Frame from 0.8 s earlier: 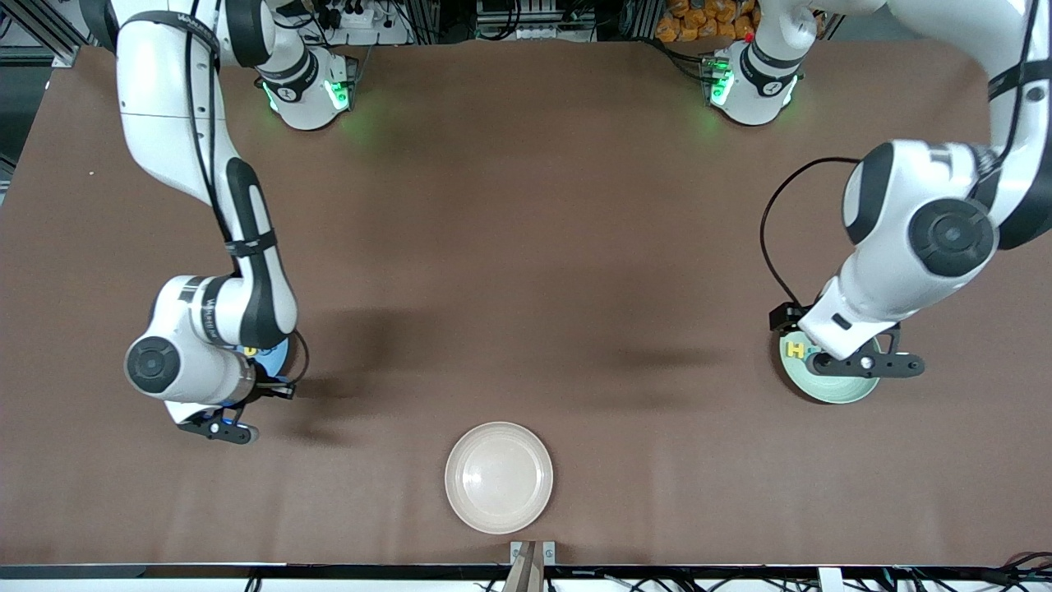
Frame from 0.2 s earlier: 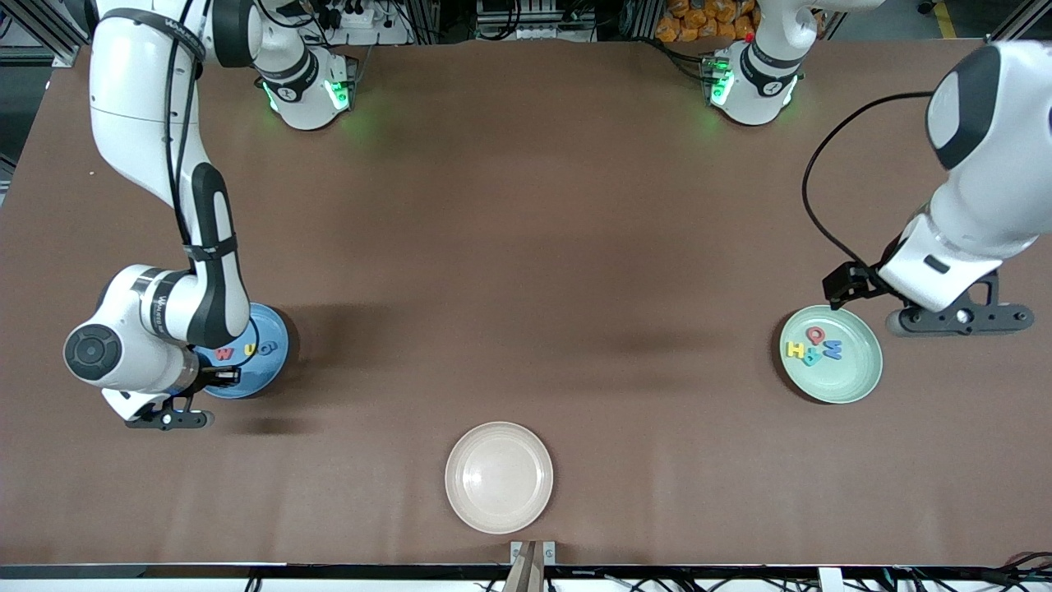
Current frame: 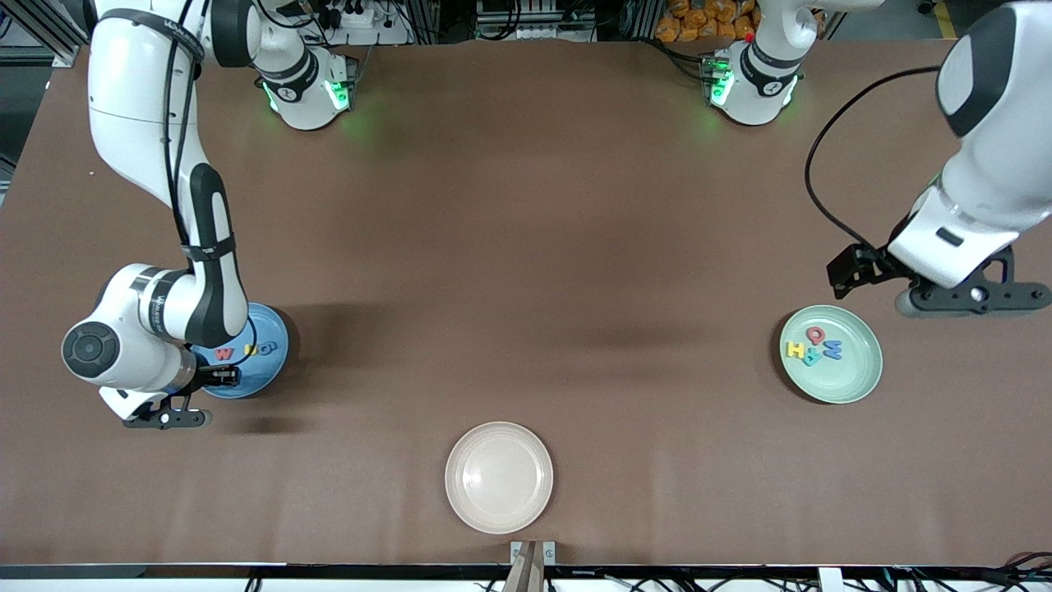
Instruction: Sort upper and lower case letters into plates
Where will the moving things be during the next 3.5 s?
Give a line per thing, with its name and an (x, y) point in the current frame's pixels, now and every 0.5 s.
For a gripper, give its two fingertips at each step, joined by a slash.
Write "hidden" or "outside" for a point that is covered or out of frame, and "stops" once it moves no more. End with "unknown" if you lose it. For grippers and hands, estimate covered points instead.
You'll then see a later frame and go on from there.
robot's left gripper: (840, 294)/(910, 293) (858, 261)/(931, 258) (855, 247)/(928, 244) (868, 247)/(940, 242) (883, 241)/(954, 236) (902, 242)/(972, 235) (871, 238)/(941, 235) (873, 231)/(943, 227)
robot's right gripper: (208, 382)/(233, 382) (181, 371)/(230, 368) (176, 325)/(225, 322) (160, 283)/(218, 282) (100, 250)/(167, 249) (77, 222)/(148, 217) stops

